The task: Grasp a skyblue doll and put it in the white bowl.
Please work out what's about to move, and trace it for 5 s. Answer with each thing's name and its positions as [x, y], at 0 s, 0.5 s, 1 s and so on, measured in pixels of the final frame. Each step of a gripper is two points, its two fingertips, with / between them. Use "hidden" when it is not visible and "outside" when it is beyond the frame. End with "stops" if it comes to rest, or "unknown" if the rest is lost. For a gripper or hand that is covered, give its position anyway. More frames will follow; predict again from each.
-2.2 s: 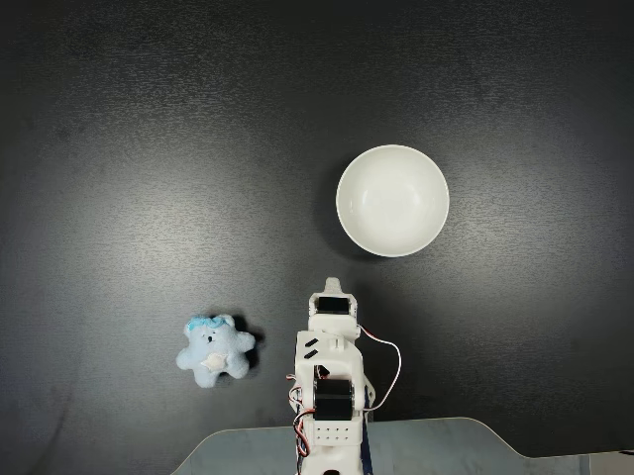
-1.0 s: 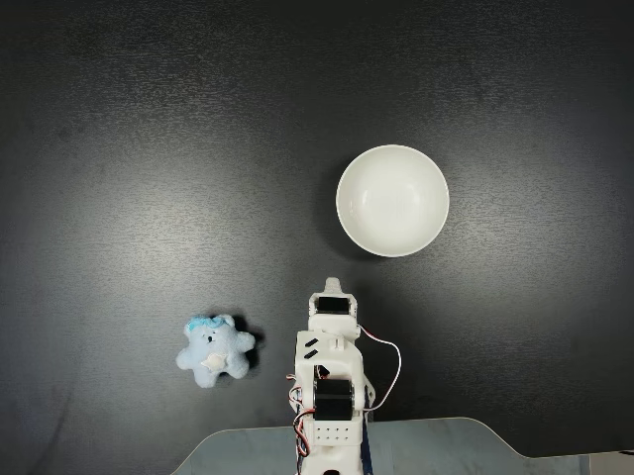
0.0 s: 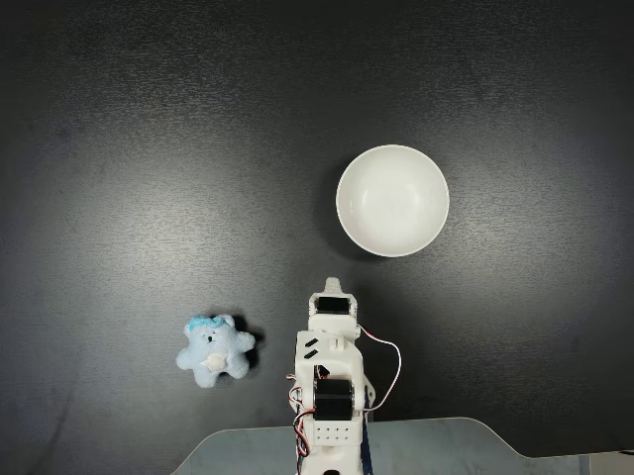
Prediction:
white robot gripper: [333, 279]/[333, 283] [333, 279]/[333, 283] [333, 279]/[333, 283] [333, 274]/[333, 277] [330, 254]/[330, 258] [317, 278]/[318, 282] [292, 332]/[293, 336] [262, 313]/[264, 317] [231, 294]/[234, 298] [213, 299]/[215, 303] [204, 320]/[203, 324]

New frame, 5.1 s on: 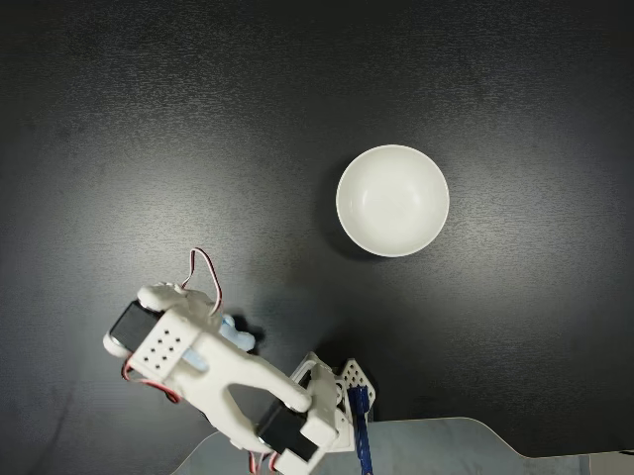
white robot gripper: [202, 325]/[200, 329] [212, 324]/[209, 329] [220, 323]/[214, 329] [219, 320]/[214, 326] [225, 321]/[219, 327] [251, 329]/[238, 341] [259, 324]/[233, 346] [257, 319]/[216, 344] [240, 316]/[199, 347] [240, 318]/[196, 348] [245, 322]/[203, 353]

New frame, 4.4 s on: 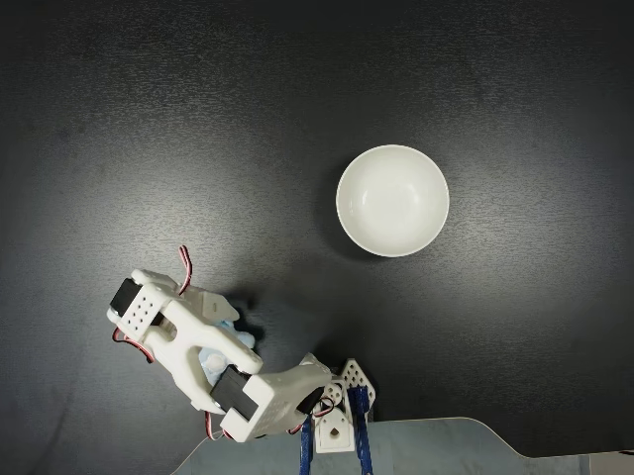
sky-blue plush doll: [215, 349] [216, 348] [217, 347] [216, 350] [218, 363] [221, 363] [232, 358] [208, 341] [169, 307] [247, 235] [353, 199]
white robot gripper: [239, 318]/[195, 347] [244, 321]/[201, 352] [247, 324]/[205, 356] [247, 328]/[205, 362] [250, 345]/[209, 384] [249, 345]/[213, 382] [246, 342]/[228, 371] [221, 327]/[207, 352] [178, 294]/[169, 316] [247, 220]/[250, 241] [354, 184]/[358, 207]

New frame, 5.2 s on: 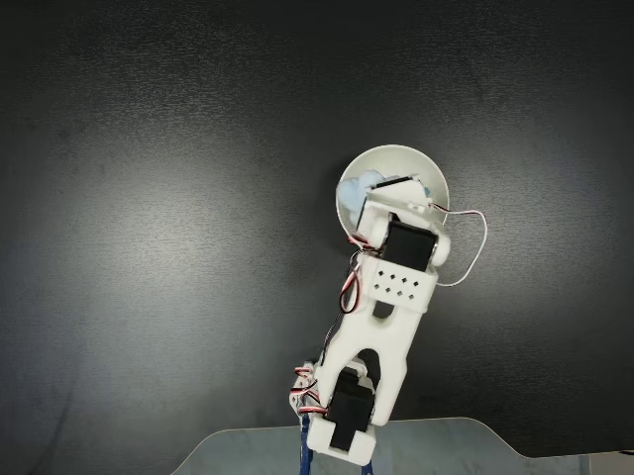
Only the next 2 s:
sky-blue plush doll: [383, 202] [389, 200] [412, 201] [394, 185] [386, 187]
white robot gripper: [387, 187]/[388, 210] [394, 187]/[394, 209] [420, 190]/[416, 211] [424, 155]/[416, 211] [431, 144]/[418, 204]

